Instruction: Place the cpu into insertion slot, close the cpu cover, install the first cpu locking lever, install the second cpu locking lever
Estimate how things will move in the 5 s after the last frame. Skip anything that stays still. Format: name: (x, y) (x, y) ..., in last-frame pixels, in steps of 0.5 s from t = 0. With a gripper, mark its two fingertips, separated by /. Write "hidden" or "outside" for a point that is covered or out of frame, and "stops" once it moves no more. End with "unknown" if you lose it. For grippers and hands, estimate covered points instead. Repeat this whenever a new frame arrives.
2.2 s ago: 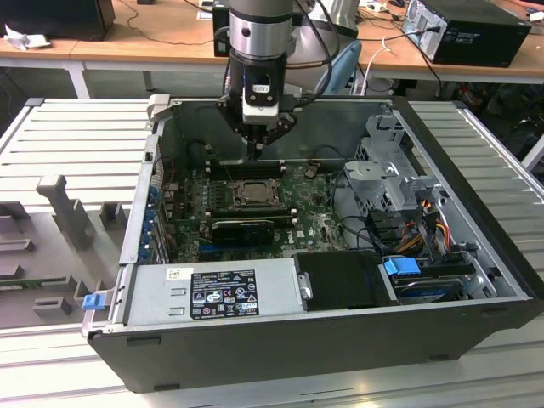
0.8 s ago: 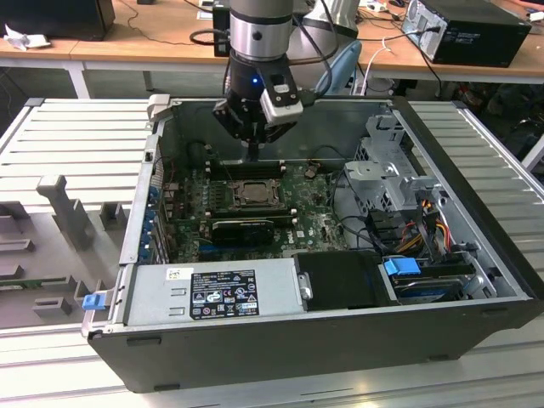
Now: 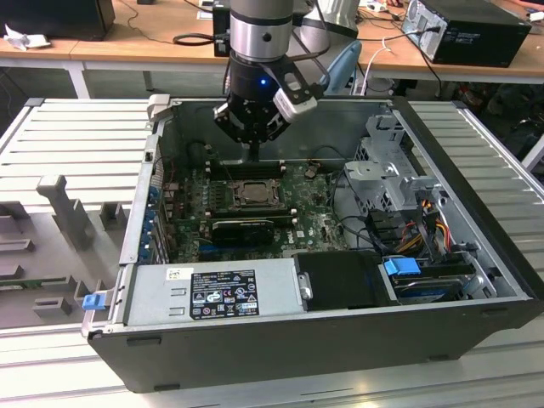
gripper: (253, 161)/(253, 161) (253, 162)/(253, 162) (253, 160)/(252, 160) (253, 163)/(253, 163) (253, 165)/(253, 165) (251, 165)/(251, 165) (248, 165)/(248, 165) (247, 165)/(247, 165) (243, 165)/(242, 165) (223, 166)/(223, 166) (212, 167)/(212, 167)

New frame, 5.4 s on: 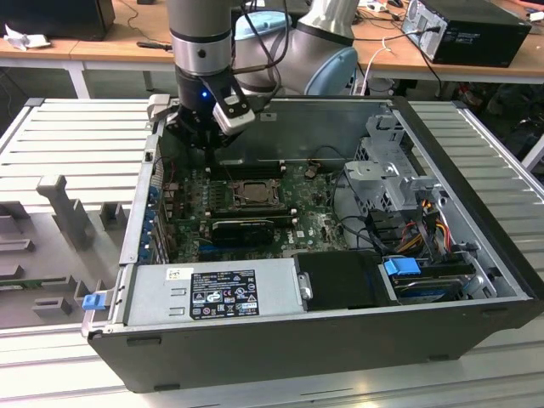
first metal CPU locking lever: (228, 172) (228, 172) (228, 172) (228, 171) (229, 171) (229, 171) (230, 171) (231, 171) (233, 171) (236, 171) (239, 171)
gripper: (211, 165)/(210, 165) (212, 163)/(211, 163) (215, 163)/(214, 163) (216, 163)/(216, 163) (217, 163)/(217, 163) (218, 163)/(218, 163) (219, 163)/(219, 163) (221, 163)/(221, 163) (224, 163)/(223, 163) (227, 163)/(227, 163) (231, 164)/(231, 164)

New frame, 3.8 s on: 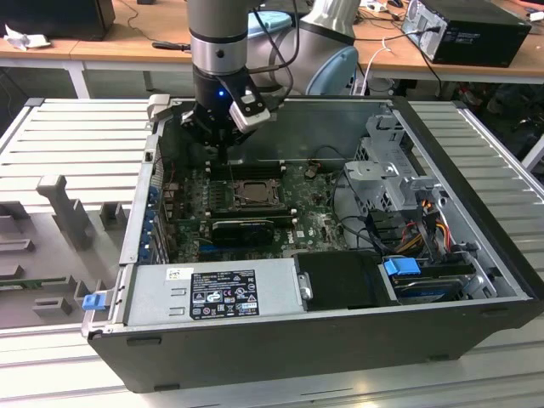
first metal CPU locking lever: (231, 171) (235, 171) (238, 171) (243, 171) (251, 173) stops
gripper: (223, 163)/(222, 163) (226, 163)/(225, 163) (229, 164)/(229, 164) (234, 164)/(234, 164) (241, 161)/(241, 161) (243, 160)/(243, 160) (252, 166)/(251, 166) (254, 167)/(254, 167) stops

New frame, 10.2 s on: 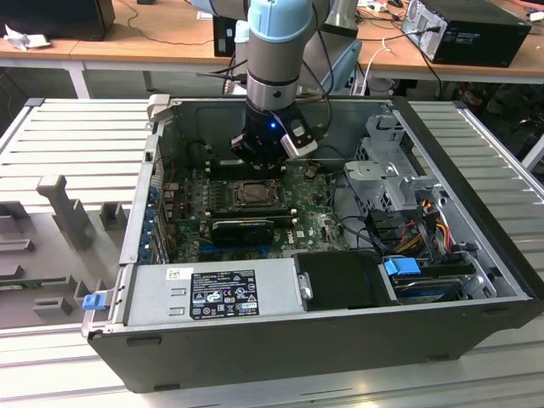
gripper: (263, 178)/(262, 178) (262, 180)/(262, 180) (263, 177)/(263, 177) (263, 170)/(263, 170) (264, 173)/(264, 173) (264, 174)/(264, 174) (264, 176)/(264, 176) (265, 180)/(265, 180) (265, 178)/(265, 178) (267, 165)/(266, 165) (267, 164)/(267, 164)

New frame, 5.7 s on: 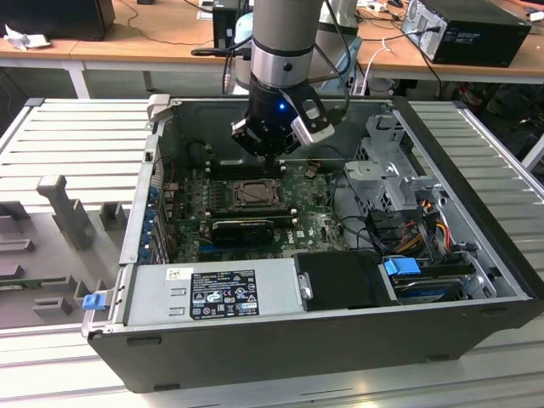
gripper: (268, 171)/(268, 171) (268, 173)/(268, 173) (268, 174)/(267, 174) (267, 178)/(267, 178) (267, 187)/(266, 187) (266, 194)/(266, 194) (252, 200)/(252, 200) (249, 204)/(248, 204) (245, 206)/(244, 206) stops

